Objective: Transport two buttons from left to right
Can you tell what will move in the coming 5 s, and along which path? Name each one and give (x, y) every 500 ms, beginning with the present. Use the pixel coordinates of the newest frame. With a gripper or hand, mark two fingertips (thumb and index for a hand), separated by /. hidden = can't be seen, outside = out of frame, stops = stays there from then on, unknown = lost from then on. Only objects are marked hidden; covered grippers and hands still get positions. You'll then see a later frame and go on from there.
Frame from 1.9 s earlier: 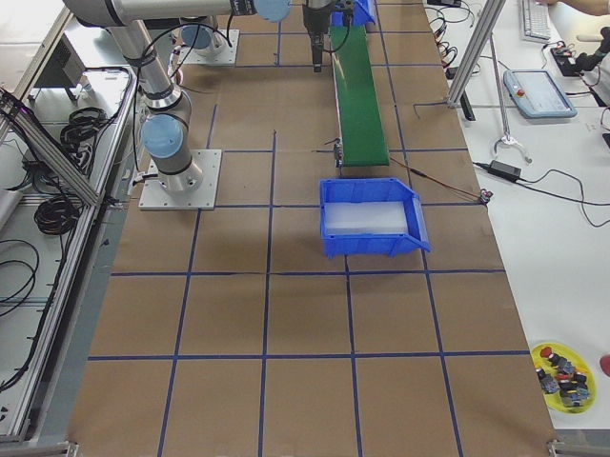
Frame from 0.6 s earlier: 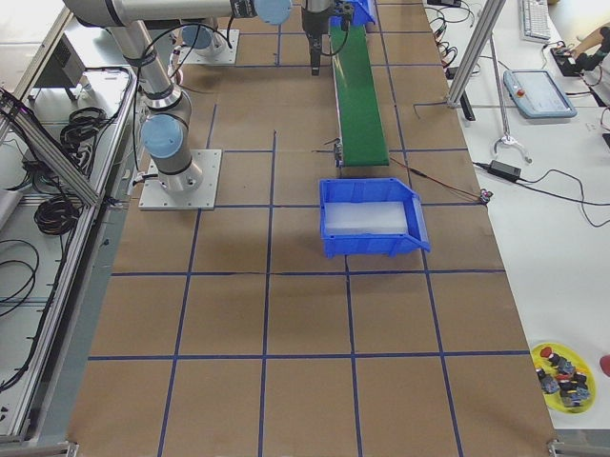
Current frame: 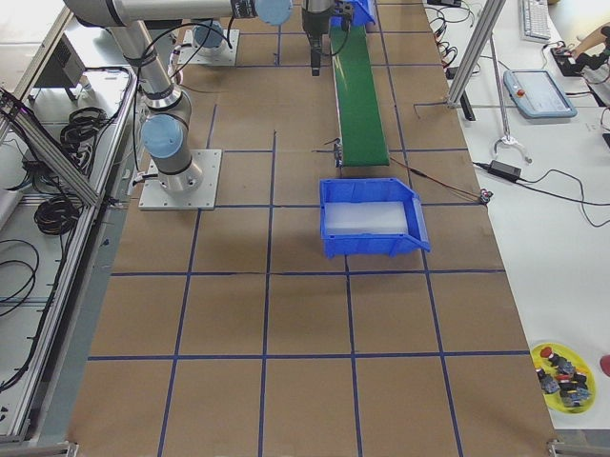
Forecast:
robot's left gripper: outside outside outside outside (319, 0)/(319, 9) (320, 7)/(320, 16) (320, 10)/(321, 18) (322, 11)/(322, 16) outside outside outside

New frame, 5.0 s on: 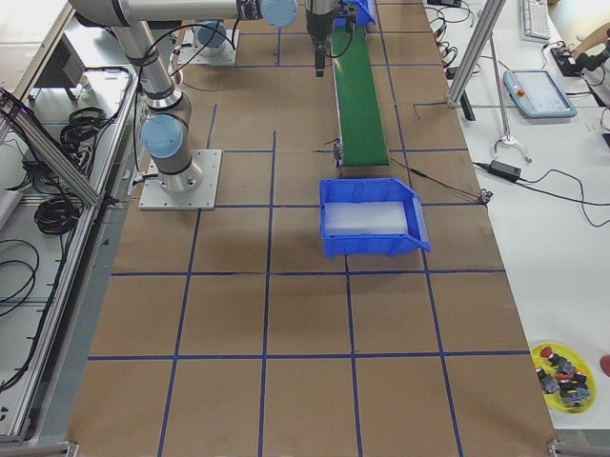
yellow-capped push button: hidden (356, 27) (355, 30) (355, 35) (355, 40) (355, 44) (355, 48) (356, 52) (356, 55) (356, 58) (356, 62)
robot's left gripper: outside (351, 23)/(354, 28) (349, 38)/(352, 43) (350, 35)/(353, 42) (352, 20)/(357, 31) outside/(350, 2) outside outside outside outside/(338, 2) (337, 5)/(337, 14)

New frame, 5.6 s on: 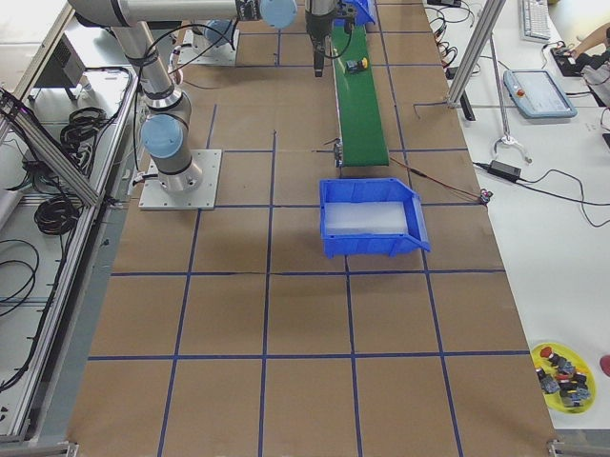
yellow-capped push button: (356, 66) (357, 69) (358, 73) (359, 77) (360, 80) (360, 84) (360, 87) (361, 91) (362, 95) (362, 99) (363, 102)
robot's left gripper: (338, 9)/(338, 17) (340, 9)/(340, 13) outside outside outside (344, 7)/(346, 12) (344, 19)/(346, 23) (345, 31)/(346, 36) (345, 32)/(346, 37) (349, 20)/(352, 30) outside/(346, 10)
robot's right gripper: (319, 58)/(319, 77) (320, 57)/(319, 76) (320, 56)/(320, 75) (320, 56)/(320, 75) (321, 56)/(321, 74) (325, 56)/(325, 75) (327, 59)/(327, 77) (324, 65)/(324, 84) (322, 68)/(322, 87) (330, 75)/(330, 94) (340, 81)/(341, 100)

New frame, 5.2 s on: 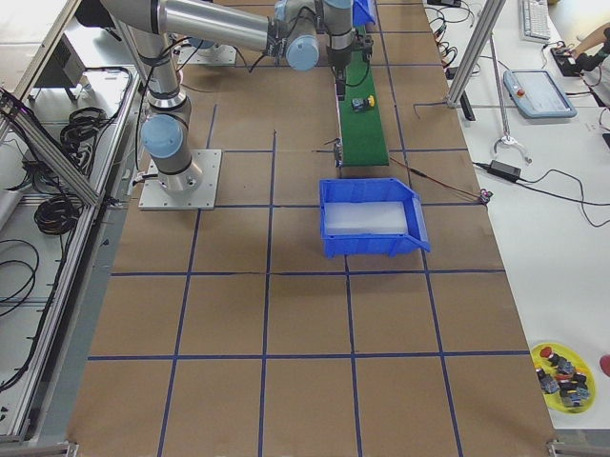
yellow-capped push button: (363, 104) (364, 108) (364, 112) (365, 116) (366, 122) (376, 123) (380, 149) (380, 183) (367, 204) (359, 214) (354, 216)
robot's left gripper: outside/(342, 5) outside/(331, 3) outside/(328, 0) stops
robot's right gripper: (346, 84)/(346, 103) (357, 99)/(358, 118) (364, 104)/(365, 123) (363, 109)/(364, 127) (360, 120)/(360, 132) (366, 125)/(367, 133) (382, 138)/(384, 148) (370, 185)/(371, 196) (357, 208)/(358, 219) (347, 214)/(348, 225) (344, 215)/(344, 226)

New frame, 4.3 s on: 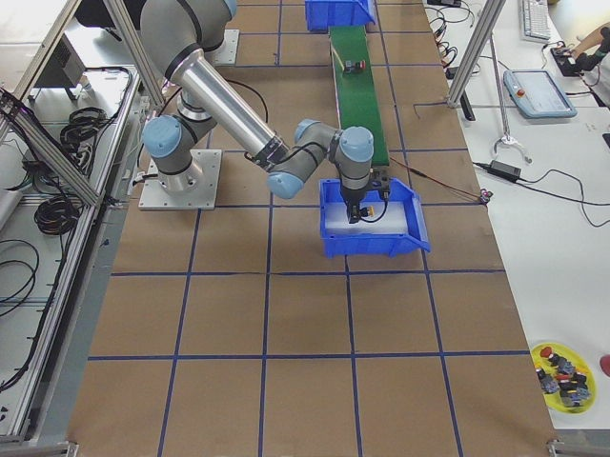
red-capped push button: (355, 67) (355, 70) (356, 74) hidden hidden hidden hidden (359, 94) (360, 98) (360, 102) (361, 106)
operator's hand: (577, 55)/(571, 55) (577, 55)/(571, 55) (577, 55)/(571, 55) (577, 55)/(571, 55) (577, 55)/(571, 55) (573, 51)/(568, 52) (568, 46)/(563, 47) (563, 40)/(558, 42) stops
robot's right gripper: (351, 213)/(352, 223) (344, 215)/(344, 226) (344, 209)/(346, 230) (360, 199)/(362, 222) (368, 165)/(370, 188) (365, 113)/(365, 134) (356, 91)/(356, 109) (354, 91)/(354, 110) (352, 94)/(352, 113) (351, 96)/(352, 115) (353, 100)/(354, 118)

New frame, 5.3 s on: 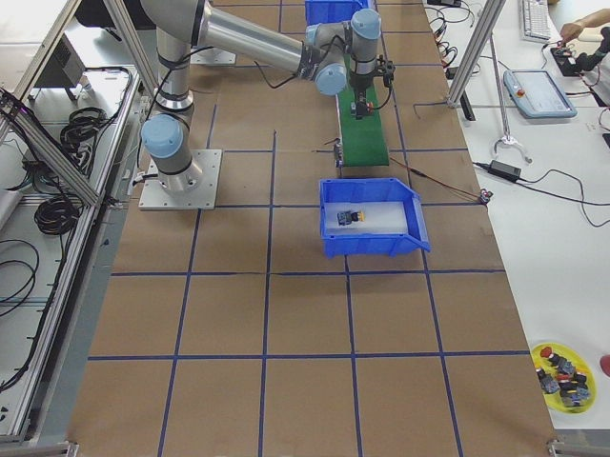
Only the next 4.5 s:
red-capped push button: (361, 109) (362, 112) (363, 116) (364, 121) (364, 124) (371, 127) (385, 128) (391, 171) (388, 199) (385, 216)
operator's hand: (567, 41)/(561, 43) (578, 53)/(572, 53) stops
robot's right gripper: (358, 100)/(359, 119) (360, 106)/(361, 125) (360, 108)/(360, 127) (359, 113)/(359, 132) (358, 121)/(358, 137) (363, 122)/(363, 130) (380, 126)/(382, 135) (386, 175)/(389, 185) (379, 204)/(380, 215) (383, 216)/(385, 226)

